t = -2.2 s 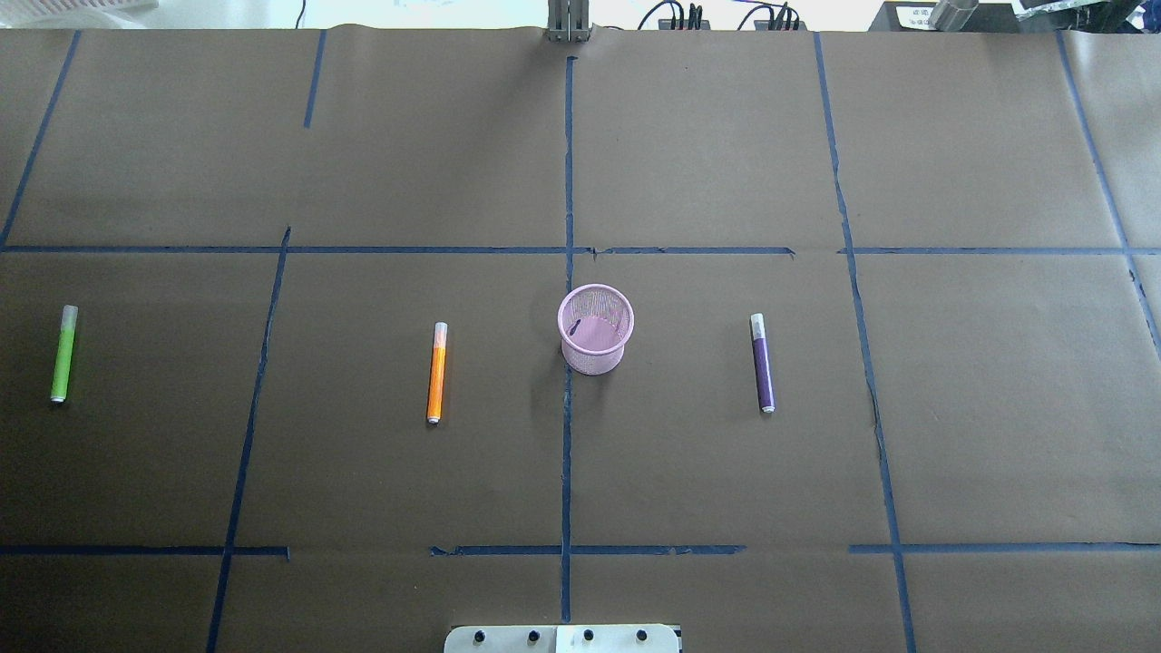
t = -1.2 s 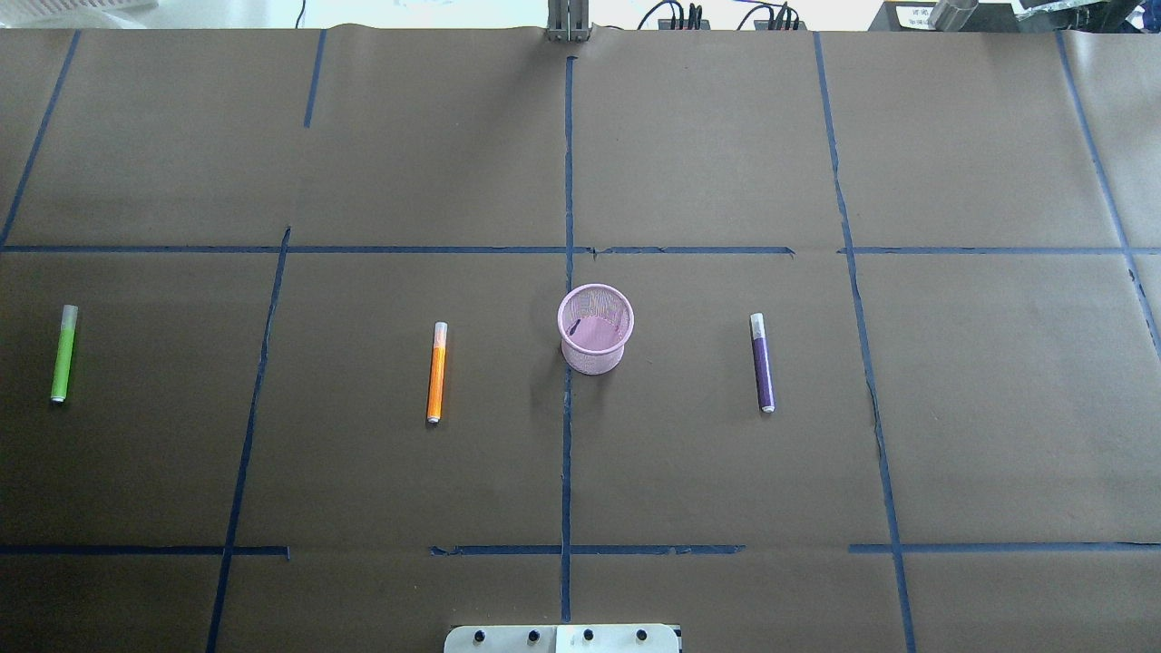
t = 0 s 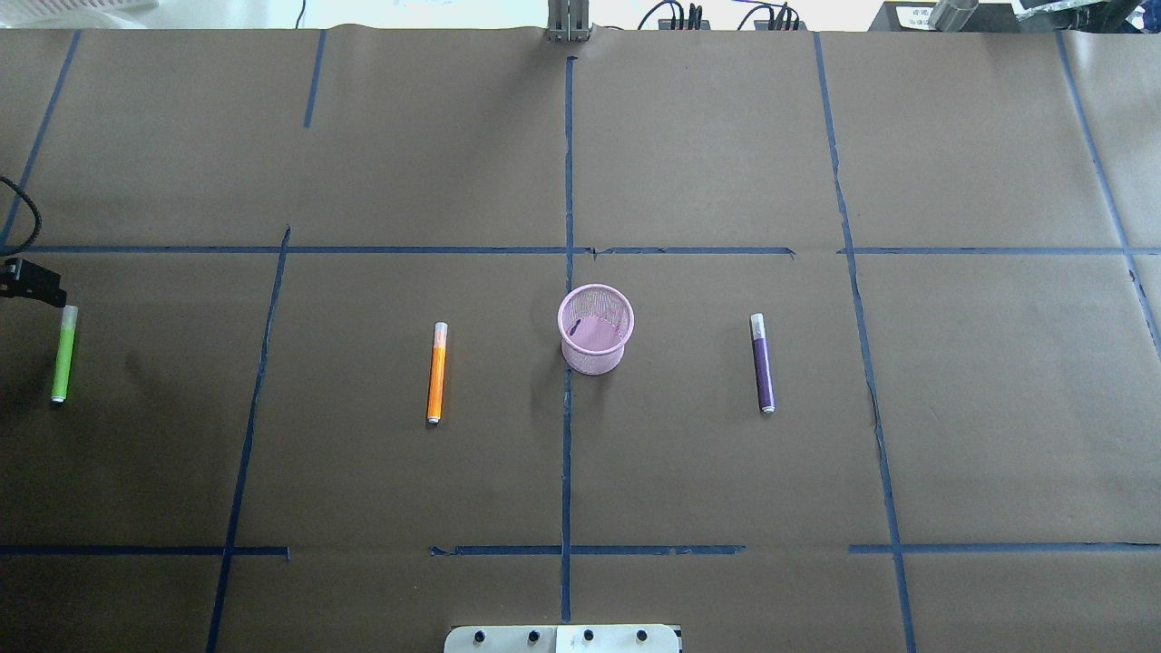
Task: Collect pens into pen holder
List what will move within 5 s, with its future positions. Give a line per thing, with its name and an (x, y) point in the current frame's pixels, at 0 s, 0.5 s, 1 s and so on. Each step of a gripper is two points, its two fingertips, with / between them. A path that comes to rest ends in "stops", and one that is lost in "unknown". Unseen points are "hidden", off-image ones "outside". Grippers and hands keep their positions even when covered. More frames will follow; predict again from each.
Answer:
green pen: (64, 354) (64, 354) (64, 354) (68, 348) (80, 333) (149, 277) (310, 176) (407, 204) (501, 237) (596, 270) hidden
robot's left gripper: outside/(62, 303) (27, 329)/(88, 326) (39, 337)/(87, 336) (54, 337)/(81, 336) (84, 312)/(96, 313) (173, 211)/(184, 213) (316, 145)/(328, 148) (514, 194)/(528, 196) (594, 223)/(608, 224) (588, 235)/(601, 236) (597, 275)/(613, 277)

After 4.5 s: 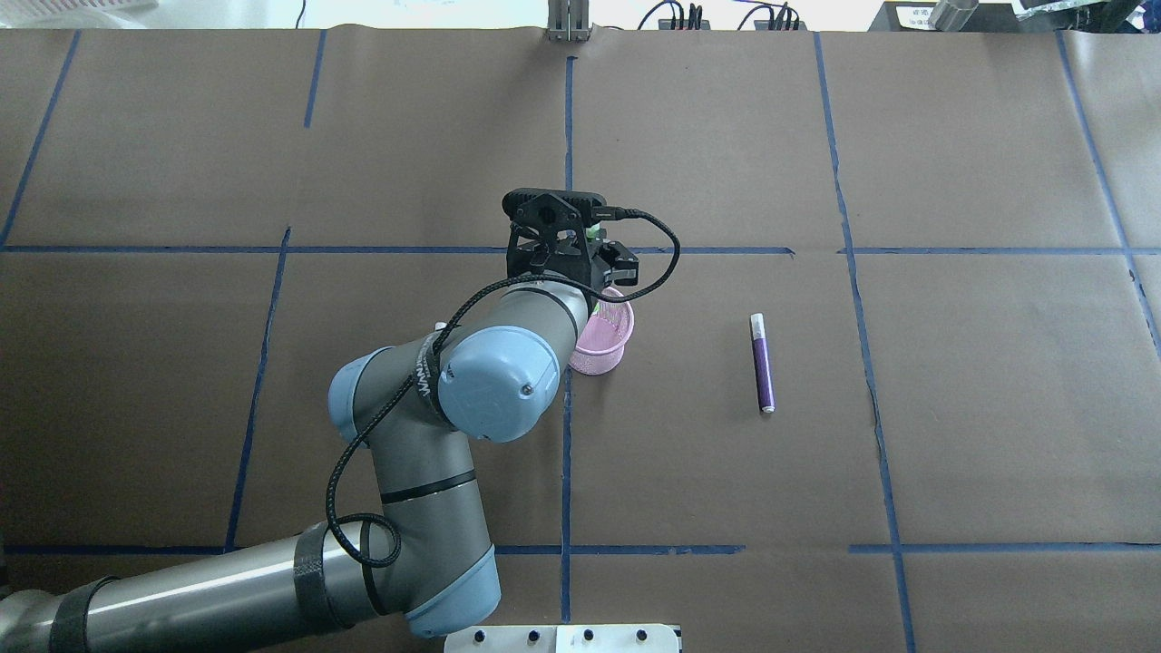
green pen: (600, 272) hidden hidden (590, 317) stops
robot's left gripper: (588, 237)/(601, 238) (597, 276)/(613, 278) (574, 265)/(638, 274) (477, 235)/(556, 242) (372, 229)/(451, 243) (358, 232)/(436, 247) (358, 231)/(436, 247) (358, 231)/(436, 247) (358, 231)/(436, 246) (350, 230)/(428, 245) (302, 233)/(379, 252)
robot's right gripper: outside outside outside outside outside outside outside outside outside (1151, 225)/outside (1063, 133)/(1074, 131)

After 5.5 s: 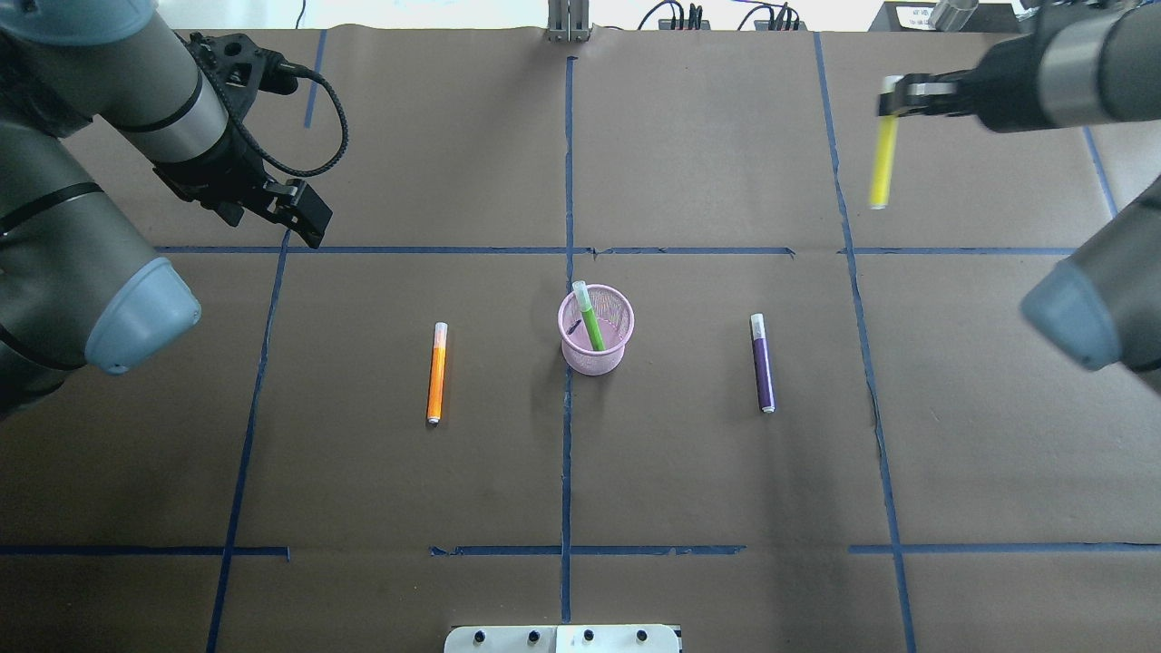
yellow pen: (885, 143) (769, 180) (646, 249) (620, 289) hidden hidden hidden (597, 316) stops
robot's left gripper: (245, 221)/(318, 241) (239, 223)/(312, 242) (241, 225)/(315, 244) (242, 225)/(315, 244) (243, 226)/(316, 244) (257, 237)/(332, 250) (319, 284)/(393, 290) (377, 313)/(442, 313) (402, 331)/(453, 330) (408, 344)/(455, 344) (417, 350)/(451, 350)
robot's right gripper: (878, 109)/(890, 110) (721, 155)/(734, 157) (643, 223)/(657, 224) (619, 257)/(632, 258) (612, 270)/(627, 270) (581, 286)/(647, 286) (630, 268)/(705, 270) (730, 224)/(805, 226) (819, 232)/(893, 226) (836, 241)/(908, 235) (841, 244)/(913, 238)

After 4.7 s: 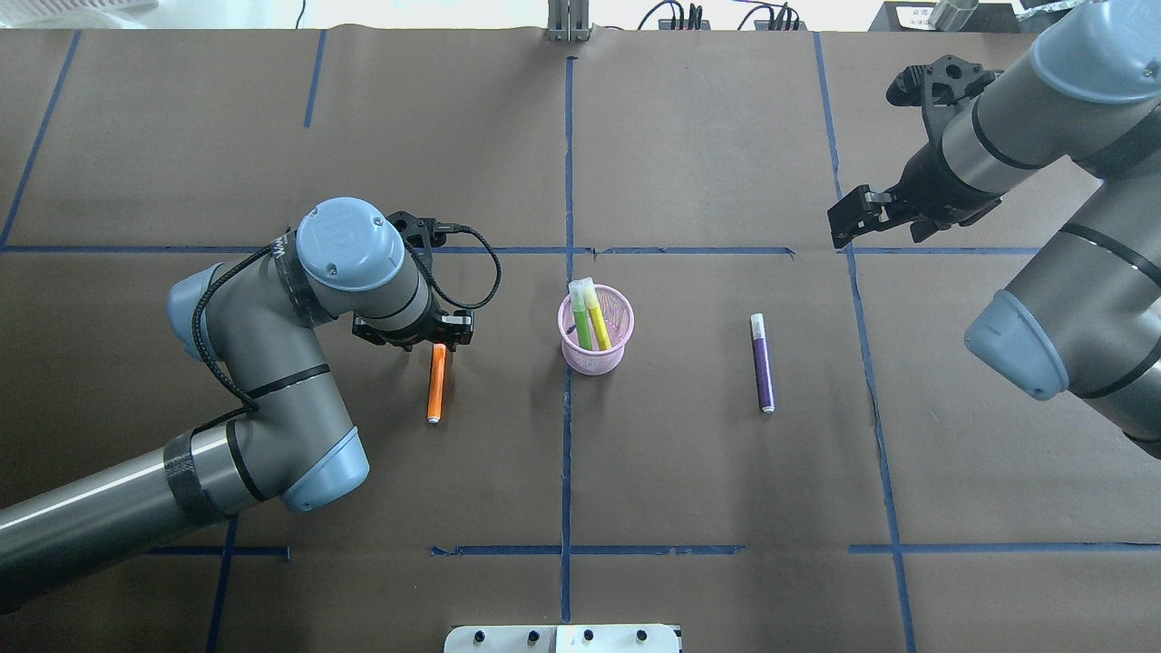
orange pen: (437, 374) (436, 374) (434, 367) (437, 345) (460, 258) (540, 235) (570, 255) (583, 291) hidden (593, 319) (593, 319)
robot's left gripper: (411, 345)/(454, 346) (420, 351)/(450, 351) (429, 353)/(444, 353) (434, 323)/(447, 323) (452, 237)/(465, 236) (524, 212)/(537, 208) (557, 233)/(570, 229) (565, 264)/(579, 260) (561, 284)/(603, 274) (532, 297)/(610, 287) (420, 295)/(500, 299)
robot's right gripper: (838, 242)/(911, 236) (841, 244)/(914, 239) (841, 244)/(914, 239) (841, 243)/(914, 237) (842, 242)/(915, 236) (842, 241)/(915, 236) (842, 242)/(915, 236) (842, 241)/(915, 235) (841, 240)/(914, 235) (829, 246)/(902, 241) (789, 287)/(860, 284)

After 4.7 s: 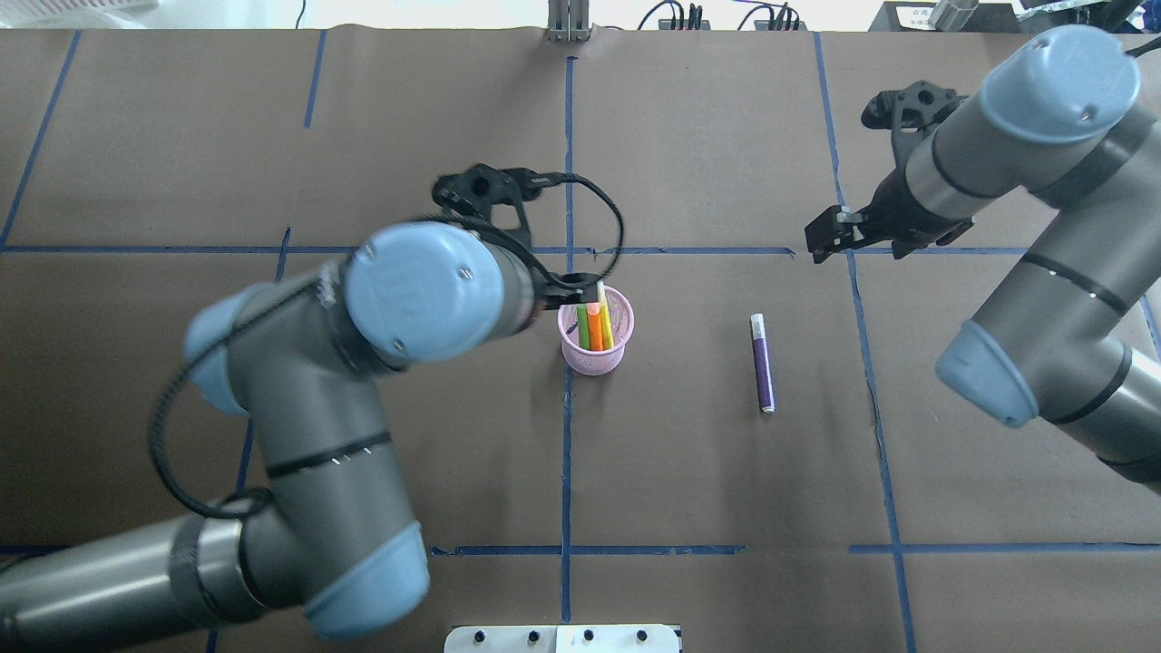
purple pen: (762, 363) (762, 363) (762, 363) (762, 363) (761, 356) (760, 348) (741, 263) (699, 206) (638, 226) (622, 264) (617, 294)
robot's left gripper: (491, 296)/(570, 291) (402, 295)/(481, 302) (395, 296)/(474, 303) (396, 295)/(475, 303) (396, 296)/(476, 304) (397, 296)/(476, 304) (395, 297)/(474, 305) (391, 302)/(469, 310) (395, 301)/(473, 309) (392, 298)/(470, 306) (388, 295)/(466, 302)
robot's right gripper: (817, 258)/(890, 254) (774, 304)/(840, 301) (749, 326)/(805, 323) (743, 342)/(790, 338) (748, 350)/(777, 347) (750, 335)/(762, 334) (738, 244)/(751, 243) (687, 183)/(702, 183) (629, 204)/(644, 205) (616, 252)/(631, 252) (614, 274)/(629, 275)

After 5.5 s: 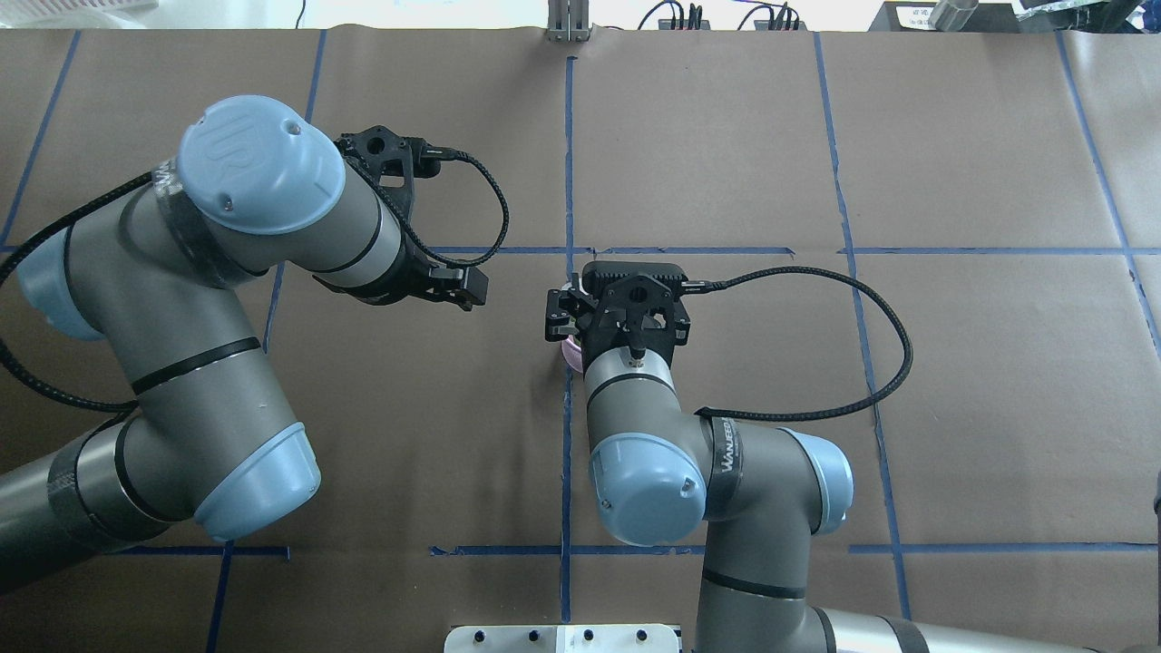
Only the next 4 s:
robot's left gripper: (389, 294)/(467, 302) (378, 287)/(457, 293) (288, 238)/(367, 253) (118, 163)/(193, 190) outside outside outside outside outside
robot's right gripper: (580, 279)/(641, 282) (593, 271)/(669, 278) (691, 228)/(771, 232) (891, 189)/(968, 174) outside outside outside stops

